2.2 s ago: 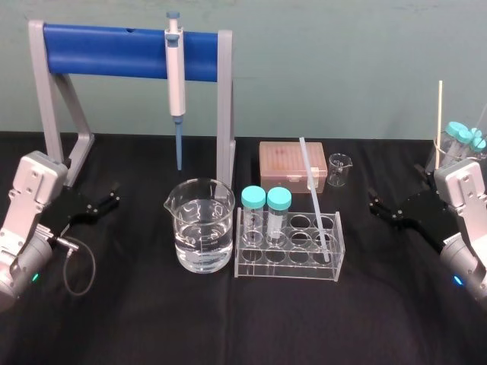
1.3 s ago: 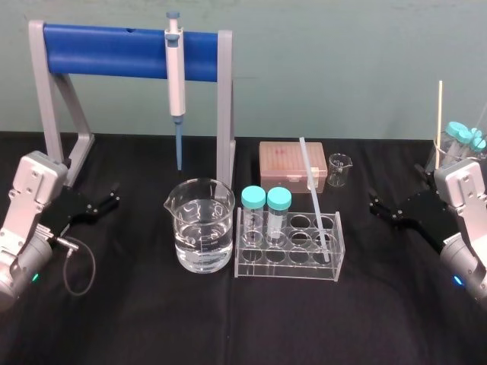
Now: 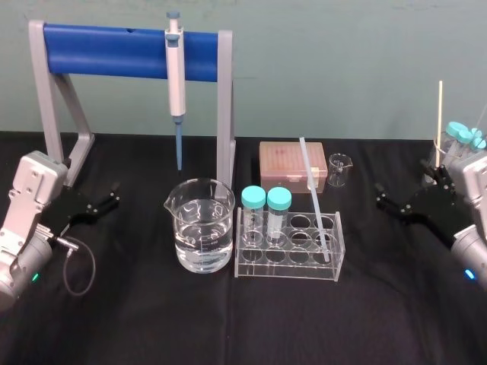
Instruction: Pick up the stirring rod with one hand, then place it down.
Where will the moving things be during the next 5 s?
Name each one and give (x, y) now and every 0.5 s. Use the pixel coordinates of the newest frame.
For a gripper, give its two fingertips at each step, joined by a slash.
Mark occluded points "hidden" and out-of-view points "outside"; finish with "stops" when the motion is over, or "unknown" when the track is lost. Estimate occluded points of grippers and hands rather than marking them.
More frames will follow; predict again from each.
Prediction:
translucent white stirring rod: (314, 199) (314, 199) (314, 199) (314, 199) (314, 199) (314, 199) (314, 199) (316, 200) (320, 189) (324, 172) (333, 143)
robot's right gripper: (376, 183)/(417, 162) (376, 171)/(410, 154) (329, 172)/(359, 152) (298, 177)/(328, 157) (286, 174)/(315, 156) (284, 175)/(313, 158) (290, 171)/(308, 160) (299, 167)/(303, 165) (303, 162)/(306, 161) (314, 138)/(318, 137) (322, 111)/(326, 109)

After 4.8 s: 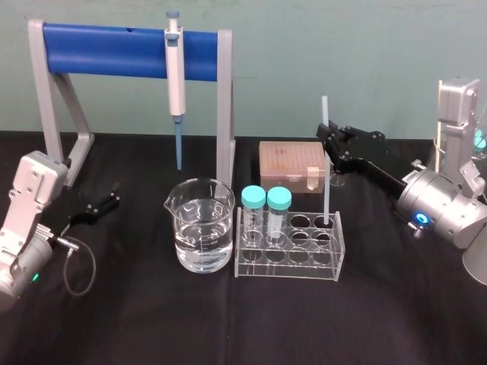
translucent white stirring rod: (326, 160) (344, 117) (348, 118) (348, 120) (346, 121) (344, 121) (343, 121) (341, 120) (342, 120) (342, 122) (336, 140)
robot's right gripper: (317, 126)/(321, 124) (340, 81)/(343, 80) (342, 85)/(346, 82) (341, 88)/(345, 85) (340, 88)/(343, 86) (338, 88)/(341, 86) (336, 88)/(340, 86) (334, 87)/(338, 85) (335, 88)/(339, 85) (336, 89)/(339, 87) (328, 105)/(332, 103)

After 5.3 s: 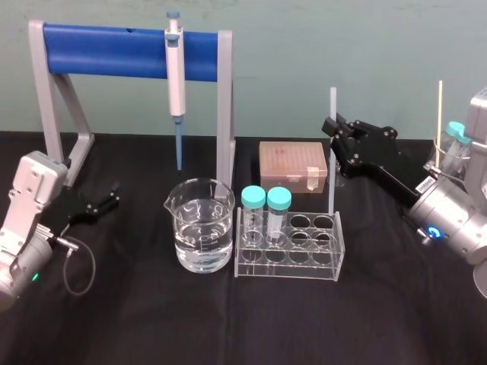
translucent white stirring rod: (333, 151) (329, 159) (324, 164) (320, 173) (318, 185) (317, 188) (317, 190) (318, 192) (316, 195) (314, 198) (312, 201)
robot's right gripper: (324, 120)/(327, 118) (320, 128)/(323, 126) (315, 133)/(318, 131) (311, 142)/(314, 140) (308, 154)/(311, 152) (306, 157)/(309, 155) (307, 160)/(310, 159) (307, 162)/(311, 160) (307, 164)/(310, 162) (299, 165)/(314, 157) (291, 169)/(321, 152)

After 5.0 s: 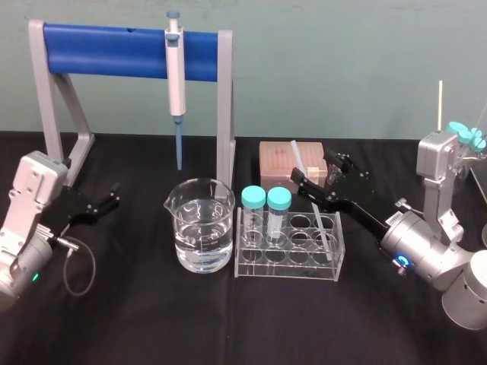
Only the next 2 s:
robot's right gripper: (291, 169)/(321, 152) (321, 138)/(360, 125) (357, 150)/(399, 143) stops

